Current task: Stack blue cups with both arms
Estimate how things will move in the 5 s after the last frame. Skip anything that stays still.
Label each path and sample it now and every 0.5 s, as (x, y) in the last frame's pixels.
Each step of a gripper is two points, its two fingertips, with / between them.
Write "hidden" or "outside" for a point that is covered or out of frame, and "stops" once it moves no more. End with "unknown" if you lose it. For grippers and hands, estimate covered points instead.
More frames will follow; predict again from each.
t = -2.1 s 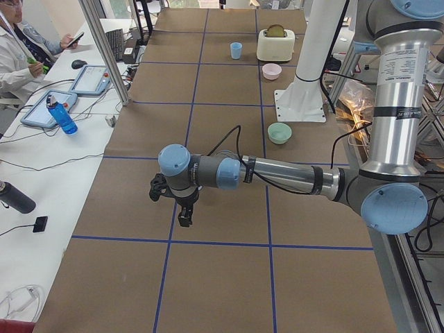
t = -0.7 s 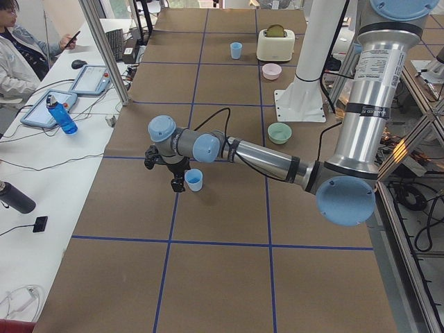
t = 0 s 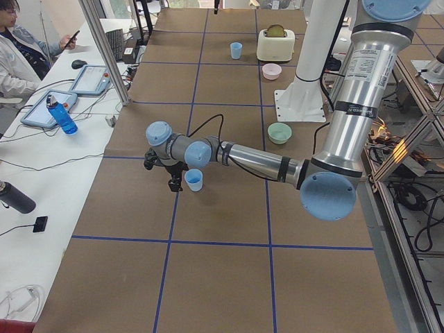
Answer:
light blue cup: (194, 180) (194, 180) (195, 180) (195, 180) (195, 177) (196, 158) (197, 133) (201, 113) (209, 103) (212, 99) (213, 98)
left gripper: (174, 191)/(179, 189) (177, 191)/(182, 189) (180, 192)/(185, 189) (183, 191)/(188, 189) (184, 185)/(189, 183) (187, 164)/(191, 162) (190, 136)/(194, 134) (196, 116)/(199, 114) (205, 105)/(208, 104) (208, 101)/(211, 101) (210, 100)/(212, 100)
right gripper: (215, 14)/(216, 13) (219, 20)/(220, 19) (222, 26)/(223, 24) (226, 31)/(226, 29) (227, 33)/(228, 31) (229, 36)/(230, 34) (231, 39)/(232, 37) (233, 42)/(234, 40) (235, 45)/(236, 43) stops

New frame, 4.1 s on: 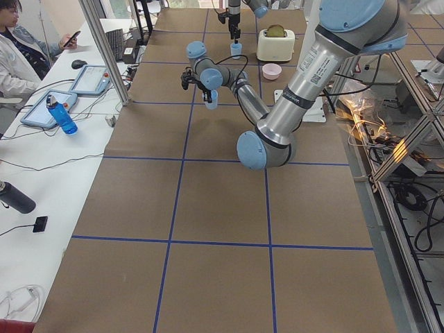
light blue cup: (236, 51) (236, 51) (237, 51) (237, 50) (234, 49) (231, 48) (225, 47) (219, 46) (214, 47) (212, 53) (210, 59)
left gripper: (207, 102)/(210, 101) (209, 101)/(211, 100) (210, 100)/(213, 99) (211, 99)/(214, 98) (211, 97)/(214, 96) (212, 95)/(214, 95) (211, 97)/(214, 96) (211, 98)/(213, 97) (208, 101)/(211, 100) (200, 107)/(204, 106) (193, 113)/(197, 113)
right gripper: (236, 46)/(237, 44) (236, 46)/(237, 44) (236, 46)/(237, 44) (236, 46)/(237, 44) (233, 45)/(234, 43) (230, 44)/(231, 42) (224, 43)/(225, 41) (217, 42)/(218, 40) (212, 43)/(213, 41) (211, 49)/(211, 46) (209, 54)/(209, 52)

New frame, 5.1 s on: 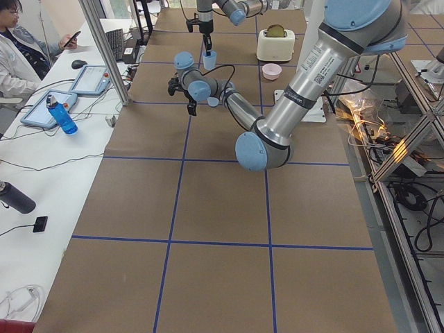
light blue cup: (210, 60) (210, 68) (211, 76) (212, 83) (212, 87) (213, 91) stops
left gripper: (191, 115)/(195, 114) (186, 123)/(191, 123) (182, 132)/(186, 131) (178, 139)/(182, 139) (178, 139)/(182, 139) (178, 139)/(182, 139) (175, 141)/(180, 141) (164, 148)/(170, 148) (153, 155)/(160, 156) (147, 176)/(154, 177) (147, 196)/(155, 196)
right gripper: (208, 56)/(209, 53) (209, 63)/(210, 61) (210, 71)/(211, 69) (211, 78)/(212, 76) (212, 79)/(212, 77) (212, 81)/(213, 78) (210, 77)/(211, 75) (199, 62)/(200, 59) (189, 46)/(190, 44) (185, 31)/(186, 29) (187, 19)/(188, 18)

